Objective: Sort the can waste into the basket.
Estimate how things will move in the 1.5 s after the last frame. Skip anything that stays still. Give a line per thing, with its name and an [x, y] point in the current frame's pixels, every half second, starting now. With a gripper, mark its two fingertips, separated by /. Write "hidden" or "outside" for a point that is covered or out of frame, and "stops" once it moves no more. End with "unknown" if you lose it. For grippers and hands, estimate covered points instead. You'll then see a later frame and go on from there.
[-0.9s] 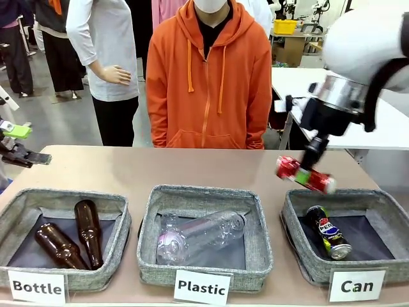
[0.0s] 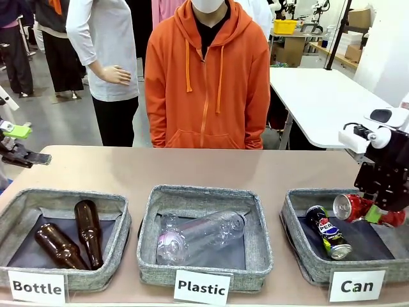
red soda can: [369, 210] [344, 251] stops
robot's right gripper: [358, 204]/[378, 224] [355, 209]/[372, 226] [341, 203]/[357, 214] [308, 153]/[318, 129]

